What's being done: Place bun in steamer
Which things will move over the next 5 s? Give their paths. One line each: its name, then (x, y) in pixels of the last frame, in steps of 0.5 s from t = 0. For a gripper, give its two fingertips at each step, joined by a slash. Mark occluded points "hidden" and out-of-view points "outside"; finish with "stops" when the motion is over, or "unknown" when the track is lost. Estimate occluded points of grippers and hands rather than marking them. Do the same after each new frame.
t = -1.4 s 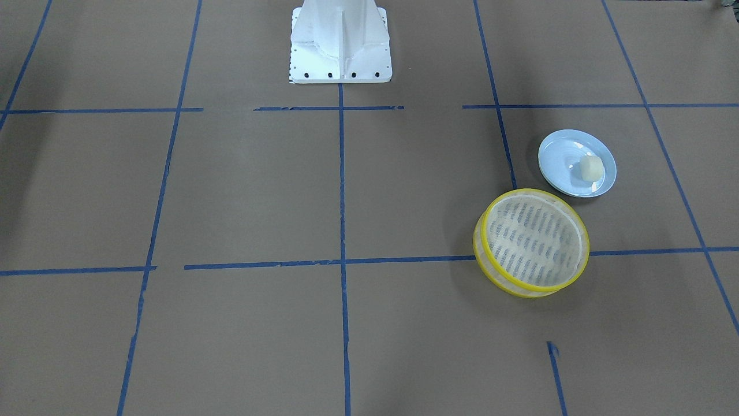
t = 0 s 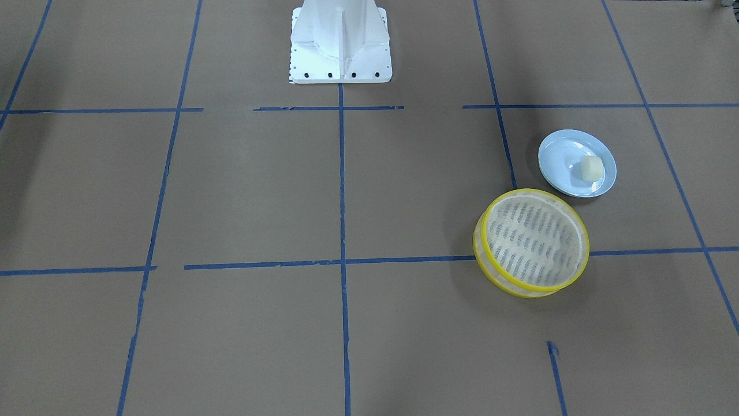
white bun: (590, 169) (590, 169) (590, 169) (590, 169) (590, 169) (590, 169) (590, 169) (590, 169) (580, 183) (567, 202) (554, 221)
black robot gripper: outside outside (611, 161)/(650, 161) (602, 161)/(640, 162) (590, 163)/(626, 164) (578, 164)/(611, 166) (576, 166)/(604, 168) (578, 169)/(599, 170) (569, 184)/(588, 185) (556, 202)/(576, 204) (543, 220)/(563, 222)

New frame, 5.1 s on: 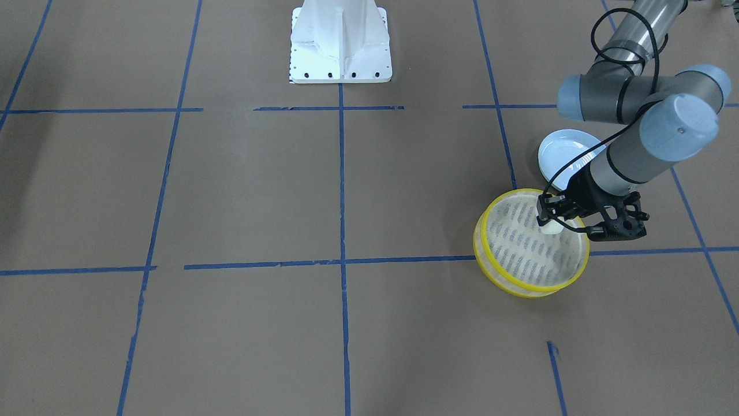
white bun: (552, 223) (545, 227) (538, 232) (532, 234) stops
black robot gripper: (542, 222)/(561, 224) (534, 227)/(555, 229) (527, 233)/(548, 234) (521, 236)/(543, 237) (521, 236)/(546, 237) (531, 237)/(558, 237) outside outside outside outside outside

